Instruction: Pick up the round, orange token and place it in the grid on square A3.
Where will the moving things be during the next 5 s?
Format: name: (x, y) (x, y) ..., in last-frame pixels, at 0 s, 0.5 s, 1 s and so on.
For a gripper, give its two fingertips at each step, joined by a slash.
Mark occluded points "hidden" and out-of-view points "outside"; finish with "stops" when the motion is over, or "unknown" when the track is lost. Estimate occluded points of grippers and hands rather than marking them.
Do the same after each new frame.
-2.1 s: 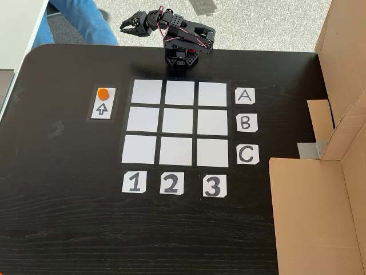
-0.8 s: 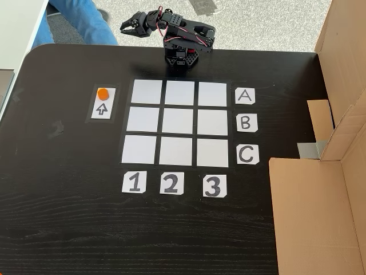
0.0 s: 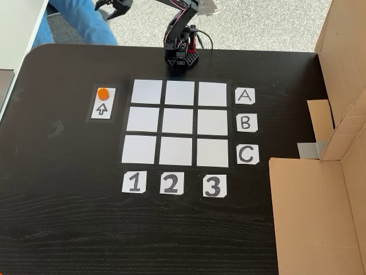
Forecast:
round orange token: (103, 94) (103, 94) (103, 94) (103, 94) (103, 94) (103, 94) (103, 94) (103, 94) (103, 93) (98, 86) (114, 73)
gripper: (107, 20)/(109, 13) (97, 23)/(95, 8) (97, 41)/(86, 23) (103, 57)/(85, 42) (108, 68)/(85, 58) (106, 77)/(83, 69) (110, 84)/(87, 78) (110, 89)/(86, 83) (107, 92)/(100, 90) (102, 86)/(94, 84) (113, 71)/(104, 70)

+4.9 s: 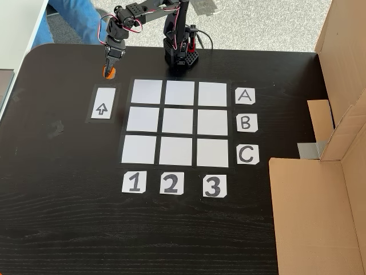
round orange token: (109, 72) (144, 76) (176, 76) (194, 78) (203, 81) (205, 85) (208, 88) stops
gripper: (110, 72)/(102, 71) (141, 76)/(134, 77) (175, 77)/(171, 81) (192, 76)/(191, 81) (200, 80)/(202, 86) (203, 83)/(205, 89) (205, 86)/(206, 93) (205, 88)/(203, 107) (179, 88)/(158, 91) (131, 51)/(112, 33) (106, 11)/(106, 11)

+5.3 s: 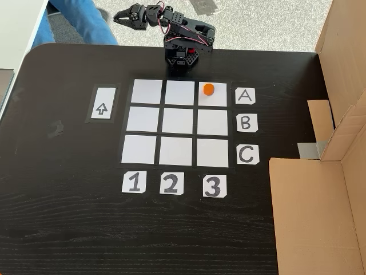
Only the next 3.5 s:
gripper: (112, 20)/(112, 20) (117, 28)/(117, 28) stops

